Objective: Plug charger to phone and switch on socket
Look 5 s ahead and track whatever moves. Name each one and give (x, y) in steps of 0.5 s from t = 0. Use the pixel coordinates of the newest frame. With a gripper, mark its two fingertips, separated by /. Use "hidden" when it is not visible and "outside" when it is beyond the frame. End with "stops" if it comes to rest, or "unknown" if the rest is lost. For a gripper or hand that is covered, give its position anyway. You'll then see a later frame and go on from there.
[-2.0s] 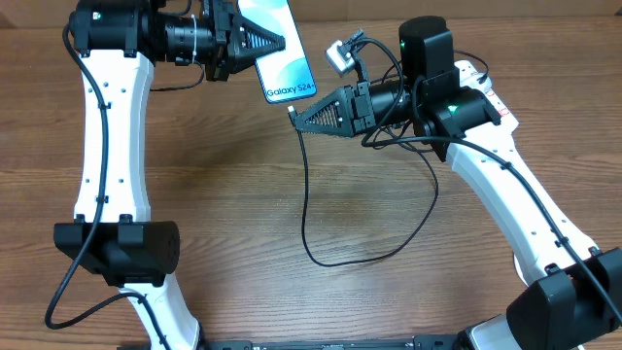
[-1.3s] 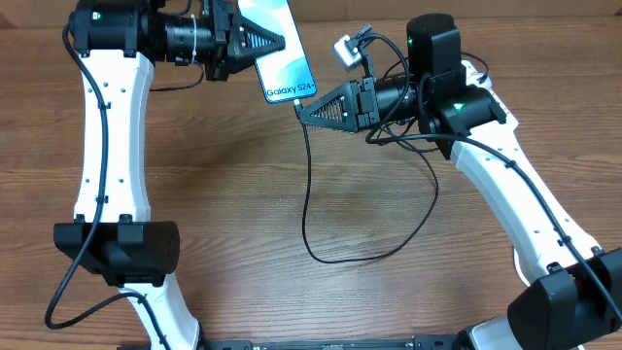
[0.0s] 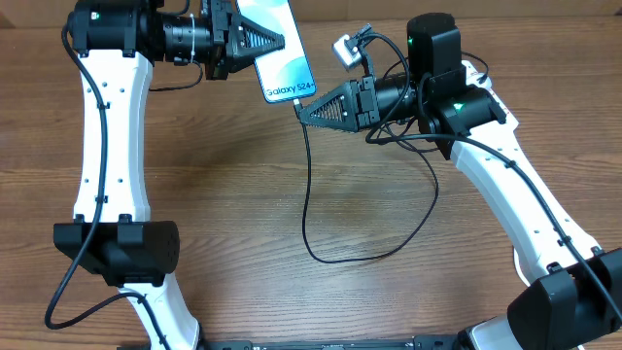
Galaxy smartphone: (276, 47) (276, 47) (276, 47) (277, 47) (277, 47) (278, 47) (279, 47) (281, 48) (283, 52) (272, 57) (296, 94)
black charger cable: (384, 146) (384, 146) (384, 146) (384, 146) (383, 146) (383, 146) (383, 146) (384, 145) (384, 148) (380, 149) (383, 158)
robot's left gripper: (281, 45)/(281, 44) (281, 44)/(281, 44) (281, 44)/(282, 44) (282, 44)/(282, 44) (283, 45)/(284, 45) (284, 44)/(284, 44) (285, 43)/(285, 43) (286, 43)/(286, 43) (289, 48)/(289, 48) (276, 58)/(276, 58) (316, 106)/(316, 106)
robot's right gripper: (304, 118)/(304, 118) (304, 118)/(304, 118) (304, 118)/(304, 118) (303, 117)/(303, 117) (301, 118)/(301, 118) (301, 118)/(301, 118) (300, 117)/(300, 117) (303, 113)/(303, 113) (305, 94)/(312, 99) (307, 107)/(327, 119) (328, 119)/(363, 131)

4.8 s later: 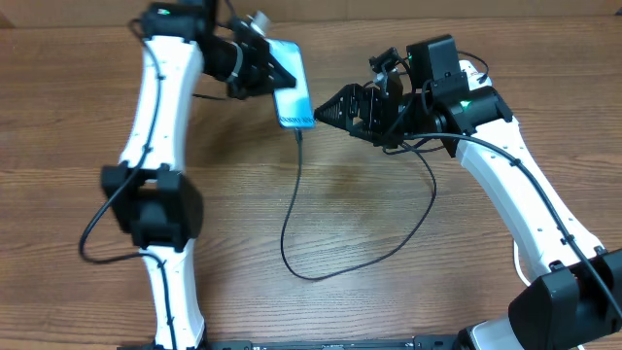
Galaxy smartphone: (290, 84) (306, 109) (309, 122) (317, 123) stops
robot's left gripper: (297, 88)/(297, 88) (315, 118)/(316, 118) (311, 123)/(313, 122) (310, 117)/(313, 116) (299, 125)/(301, 124) (277, 97)/(277, 97) (245, 44)/(291, 37) stops
robot's right gripper: (321, 118)/(353, 130) (331, 120)/(368, 129) (333, 118)/(372, 126) (333, 117)/(371, 126) (336, 116)/(375, 124) (400, 85)/(440, 102) (508, 50)/(554, 72) (510, 77)/(554, 94) (506, 87)/(546, 105) (499, 92)/(537, 112) (493, 93)/(529, 113)

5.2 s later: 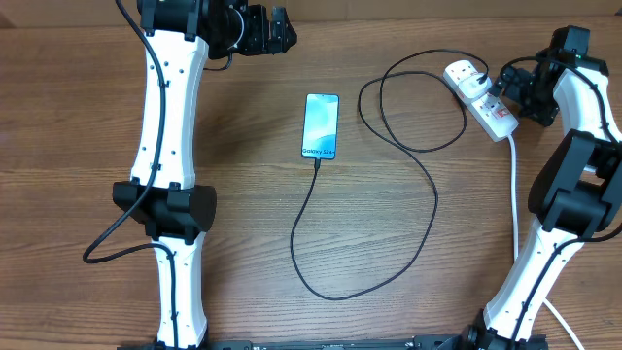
robot's right gripper: (492, 93)/(527, 113) (489, 96)/(524, 117) (507, 83)/(541, 107) (496, 92)/(529, 115) (492, 93)/(526, 115) (491, 93)/(526, 115) (489, 97)/(524, 119) (513, 85)/(551, 113) (527, 104)/(581, 138) (493, 187)/(551, 210) (489, 201)/(547, 225)

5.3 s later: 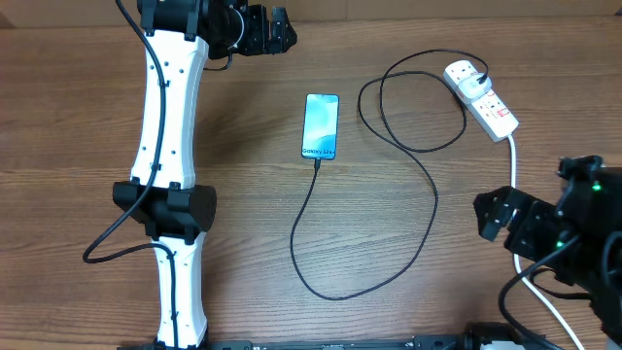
robot's left gripper: (244, 46)/(290, 39) (244, 46)/(290, 39) (244, 46)/(290, 39) (244, 46)/(290, 39) (244, 46)/(290, 39) (244, 46)/(290, 39) (244, 46)/(290, 39) (243, 46)/(291, 43) (217, 71)/(276, 78) (219, 93)/(277, 98) (217, 126)/(272, 131)
robot's right gripper: (479, 203)/(536, 225) (454, 212)/(506, 215) (443, 198)/(492, 195) (439, 196)/(487, 190) stops

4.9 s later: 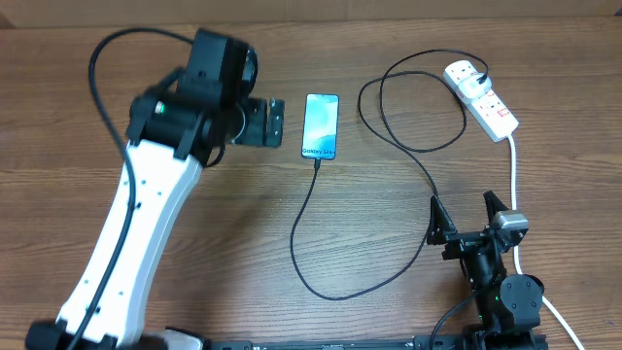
robot's left gripper: (220, 118)/(275, 123) (195, 174)/(250, 176) (180, 189)/(234, 187) (186, 198)/(237, 200) (173, 196)/(227, 199) (167, 198)/(221, 198) (157, 202)/(210, 198) (154, 210)/(206, 202) stops

